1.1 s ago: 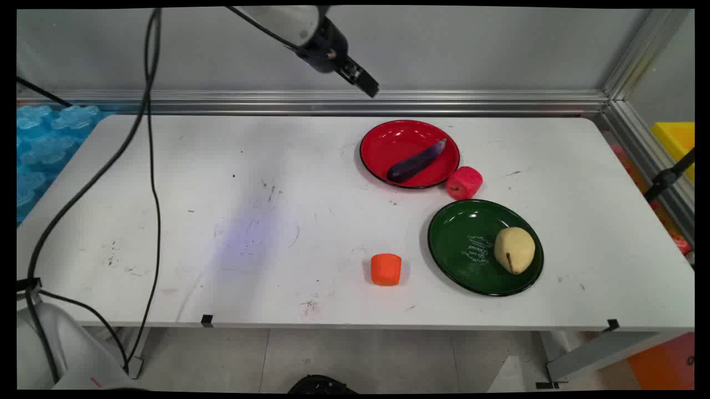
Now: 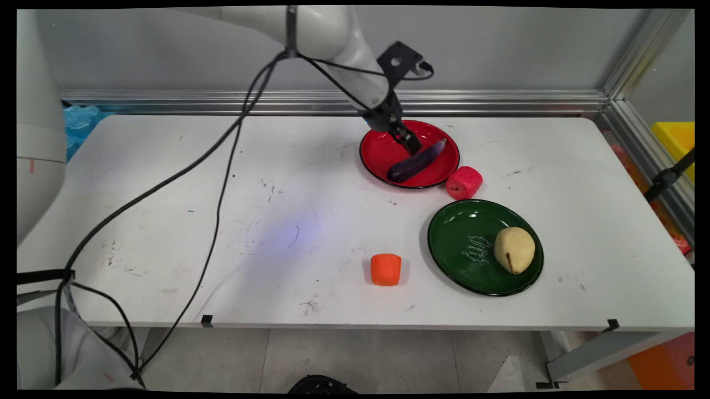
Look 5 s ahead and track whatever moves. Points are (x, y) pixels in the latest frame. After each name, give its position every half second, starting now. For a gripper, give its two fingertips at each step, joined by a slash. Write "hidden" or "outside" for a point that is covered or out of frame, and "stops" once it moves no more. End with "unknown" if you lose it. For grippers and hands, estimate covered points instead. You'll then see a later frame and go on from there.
purple eggplant: (416, 163) (416, 163) (416, 163) (417, 161) (420, 154) (420, 142) (408, 141) (386, 156) (368, 178) (363, 196) (366, 209)
robot gripper: (414, 154)/(418, 145) (421, 168)/(422, 154) (423, 171)/(419, 156) (423, 166)/(419, 156) (423, 159)/(422, 150) (417, 147)/(418, 137) (394, 145)/(397, 136) (366, 161)/(373, 151) (343, 182)/(353, 171) (337, 198)/(348, 187) (340, 211)/(350, 200)

